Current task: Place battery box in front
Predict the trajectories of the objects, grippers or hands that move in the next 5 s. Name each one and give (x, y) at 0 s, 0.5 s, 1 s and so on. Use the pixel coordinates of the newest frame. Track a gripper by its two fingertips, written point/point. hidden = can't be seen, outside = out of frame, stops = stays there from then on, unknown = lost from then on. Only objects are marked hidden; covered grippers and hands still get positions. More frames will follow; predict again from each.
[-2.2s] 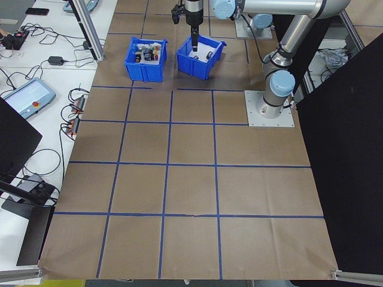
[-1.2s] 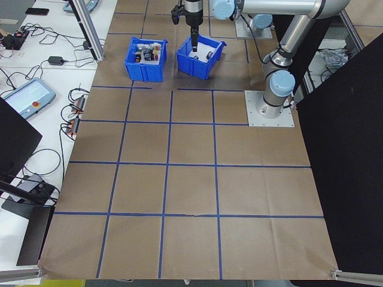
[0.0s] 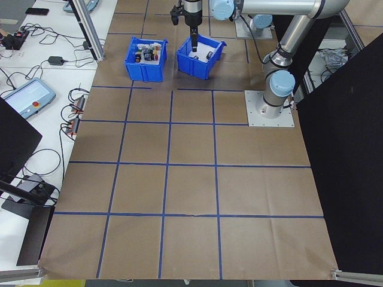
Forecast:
right gripper: (194, 51)/(194, 45) (205, 52)/(197, 46) (215, 52)/(202, 46) (227, 50)/(212, 47) (236, 49)/(220, 48) (231, 52)/(215, 49) (226, 55)/(211, 50) (224, 58)/(210, 53) (222, 59)/(210, 55) (218, 57)/(214, 55) (218, 56)/(215, 54)
left gripper: outside outside outside outside (159, 12)/(147, 5) (156, 27)/(142, 21) (152, 41)/(138, 37) (160, 45)/(145, 43) (167, 48)/(151, 47) (168, 53)/(152, 51) (169, 59)/(154, 56)

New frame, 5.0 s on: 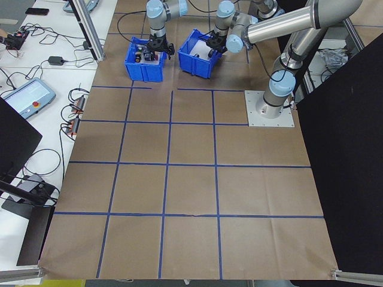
blue bin with batteries on white foam: (200, 54) (201, 56) (200, 60) (196, 70) (192, 79) (178, 82) (166, 76) (155, 67) (144, 58) stops
blue bin with assorted push buttons: (146, 59) (146, 59) (145, 55) (141, 43) (140, 29) (152, 11) (161, 5) (169, 4) (176, 2) (179, 2) (182, 5)
right gripper: (218, 56)/(215, 54) (220, 56)/(217, 54) (220, 59)/(217, 57) (217, 67)/(214, 66) (212, 75)/(209, 74) (198, 78)/(195, 77) (186, 72)/(183, 71) (174, 62)/(171, 61) (163, 52)/(159, 51) (162, 49)/(152, 47) (166, 50)/(153, 46)
left gripper: (169, 59)/(154, 56) (166, 57)/(158, 56) (163, 51)/(159, 51) (159, 36)/(156, 36) (156, 23)/(153, 23) outside outside outside outside outside outside

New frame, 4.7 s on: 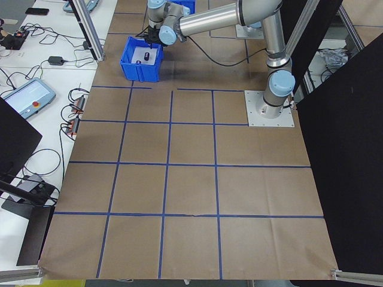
blue bin with assorted push buttons: (180, 2) (184, 8) (188, 14) (194, 28) (199, 42) (200, 46) (201, 50) stops
right gripper: (163, 50)/(150, 47) (168, 50)/(155, 45) (173, 51)/(159, 43) (179, 53)/(172, 45) (187, 54)/(187, 46) (191, 50)/(191, 43) stops
left gripper: outside outside (205, 11)/(202, 11) (210, 22)/(207, 22) (216, 36)/(213, 35) (218, 39)/(215, 38) (220, 42)/(215, 41) (221, 41)/(211, 38) (223, 33)/(208, 30) (226, 17)/(212, 16) outside

